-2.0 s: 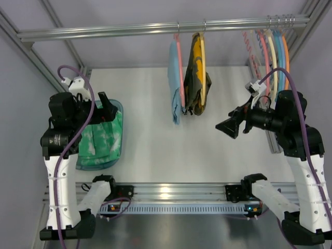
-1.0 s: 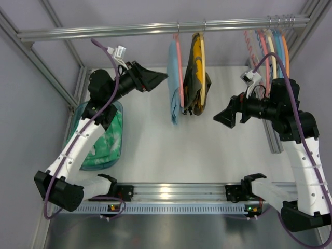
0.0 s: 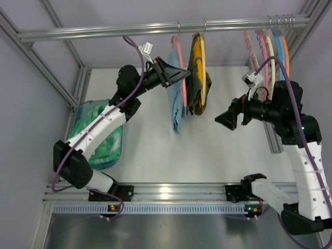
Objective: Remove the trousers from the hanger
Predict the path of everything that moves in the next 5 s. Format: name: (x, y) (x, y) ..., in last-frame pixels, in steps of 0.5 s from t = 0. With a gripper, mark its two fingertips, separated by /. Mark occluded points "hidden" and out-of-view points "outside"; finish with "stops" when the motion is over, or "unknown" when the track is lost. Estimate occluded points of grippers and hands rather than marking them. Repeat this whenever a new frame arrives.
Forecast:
light blue trousers: (176, 92) (182, 99) (179, 93) (175, 98) (175, 102) (168, 100) (165, 92) (169, 89) (169, 103) stops
pink hanger: (181, 67) (185, 65) (183, 59) (176, 80) (175, 92) (173, 93) (170, 87) (171, 87) (172, 97) (170, 95) (169, 94)
robot's left gripper: (189, 73)/(190, 72) (192, 67)/(193, 66) (191, 59)/(192, 58) (185, 103)/(186, 104) (182, 116)/(184, 118) (180, 103)/(182, 105) (178, 106)/(180, 108) (167, 97)/(177, 112) (159, 106)/(172, 126) (165, 107)/(175, 123) (168, 114)/(168, 115)
robot's right gripper: (215, 118)/(228, 109) (215, 118)/(228, 109) (215, 117)/(228, 108) (210, 98)/(222, 91) (195, 82)/(203, 80) (172, 86)/(177, 85) (158, 88)/(160, 88) (159, 94)/(159, 94) (158, 98)/(158, 98) (156, 95)/(156, 95) (156, 95)/(156, 95)

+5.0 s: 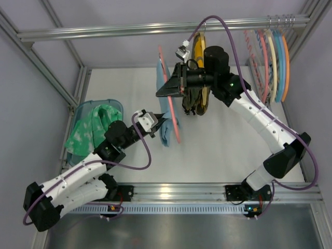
light blue trousers: (167, 103) (165, 108) (167, 104) (146, 86) (93, 104) (72, 142) (83, 139) (97, 135) stops
pink hanger: (169, 94) (172, 100) (178, 100) (185, 110) (185, 115) (184, 117) (181, 114) (179, 111) (173, 112) (163, 123) (161, 127)
robot's left gripper: (168, 114)/(168, 115) (161, 104)/(162, 105) (154, 86)/(155, 87) (123, 57)/(124, 58) (58, 74)/(60, 74) (42, 124)/(43, 124) (76, 112)/(77, 112) (89, 104)/(108, 110) (117, 98)/(131, 117) (138, 97)/(143, 117) (158, 112)/(158, 116)
robot's right gripper: (156, 95)/(156, 95) (162, 103)/(162, 103) (170, 104)/(170, 104) (174, 116)/(174, 116) (176, 125)/(176, 125) (174, 128)/(174, 128) (173, 125)/(173, 125) (174, 127)/(174, 127) (170, 127)/(170, 127) (163, 138)/(163, 138) (162, 142)/(162, 142)

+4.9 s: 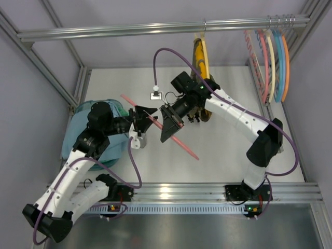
pink hanger: (160, 127) (162, 127) (166, 118) (169, 114) (179, 102) (207, 88) (253, 93) (266, 85) (263, 61) (252, 58) (257, 60)
robot's left gripper: (158, 110)/(158, 117) (155, 115)/(155, 116) (155, 102)/(155, 102) (158, 100)/(158, 101) (149, 83)/(162, 104) (135, 65)/(156, 81) (148, 67)/(166, 81) (143, 67)/(162, 79) (139, 71)/(159, 83) (140, 73)/(159, 85) (141, 74)/(160, 86)
robot's right gripper: (161, 142)/(161, 142) (161, 135)/(166, 126) (181, 130)/(188, 116) (190, 116)/(191, 116) (197, 108)/(198, 107) (233, 101)/(234, 100) (269, 124)/(271, 124) (276, 100)/(278, 100) (279, 71)/(280, 72) (263, 69)/(264, 69) (269, 70)/(270, 70)

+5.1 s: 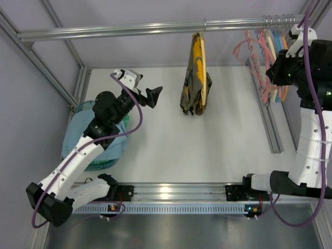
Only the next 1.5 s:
robot's left gripper: (143, 75)/(161, 87) (154, 78)/(171, 88) (140, 93)/(154, 93) (119, 97)/(136, 102)
robot's right gripper: (268, 72)/(269, 72) (261, 92)/(267, 92) (223, 99)/(233, 96) (203, 108)/(217, 101)

